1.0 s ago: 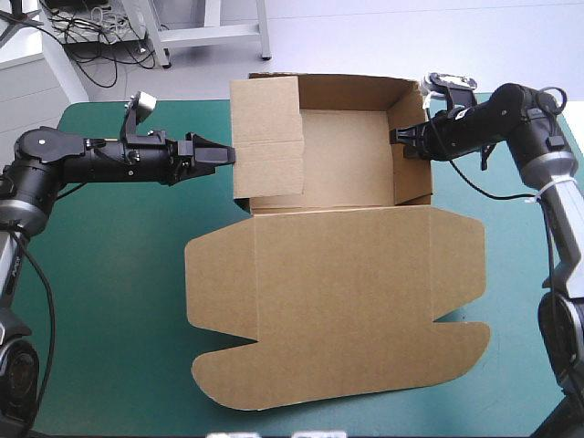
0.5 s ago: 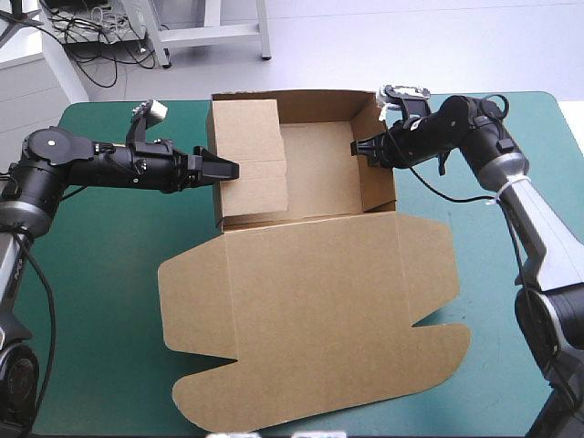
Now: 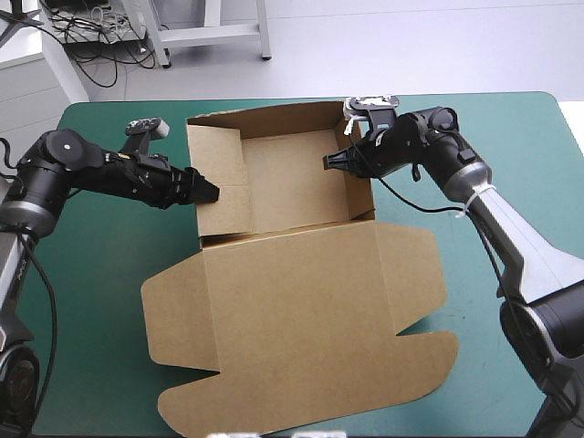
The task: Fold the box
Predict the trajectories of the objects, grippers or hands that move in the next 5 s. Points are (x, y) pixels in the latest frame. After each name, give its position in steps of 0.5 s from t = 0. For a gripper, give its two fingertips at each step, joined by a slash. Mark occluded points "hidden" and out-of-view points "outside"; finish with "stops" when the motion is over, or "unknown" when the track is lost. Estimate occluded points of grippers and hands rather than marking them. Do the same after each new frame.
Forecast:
brown cardboard box: (295, 284) (293, 294) (291, 305) (289, 312) (288, 313) (288, 313) (288, 313) (288, 313) (288, 313) (297, 311) (316, 305)
left gripper: (215, 198)/(219, 192) (212, 210)/(217, 206) (208, 223)/(214, 220) (212, 230)/(219, 229) (209, 232)/(228, 234) (204, 206)/(230, 212) (160, 167)/(186, 173) (113, 170)/(139, 176) (95, 272)/(120, 279) (98, 322)/(123, 327) (102, 363)/(128, 367)
right gripper: (351, 174)/(358, 175) (355, 192)/(362, 192) (359, 209)/(366, 209) (359, 222)/(365, 222) (353, 228)/(374, 224) (348, 192)/(376, 189) (358, 167)/(386, 166) (364, 169)/(392, 169) (351, 207)/(381, 206) (360, 211)/(378, 210) (382, 208)/(388, 207)

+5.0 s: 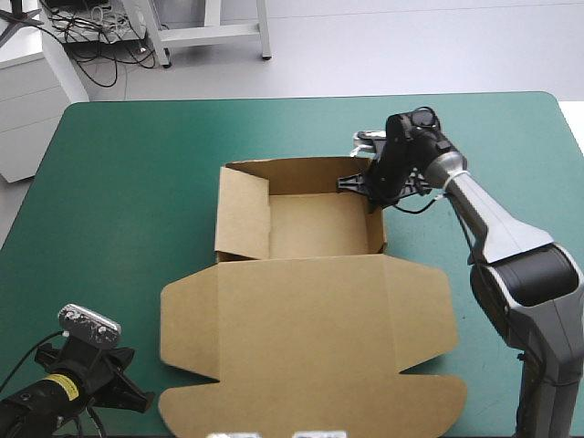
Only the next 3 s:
brown cardboard box: (307, 308) (427, 267) (504, 264) (514, 272) stops
right gripper: (370, 212)/(377, 211) (488, 171)/(495, 171) outside outside outside (532, 300)/(560, 300) (502, 368)/(531, 367)

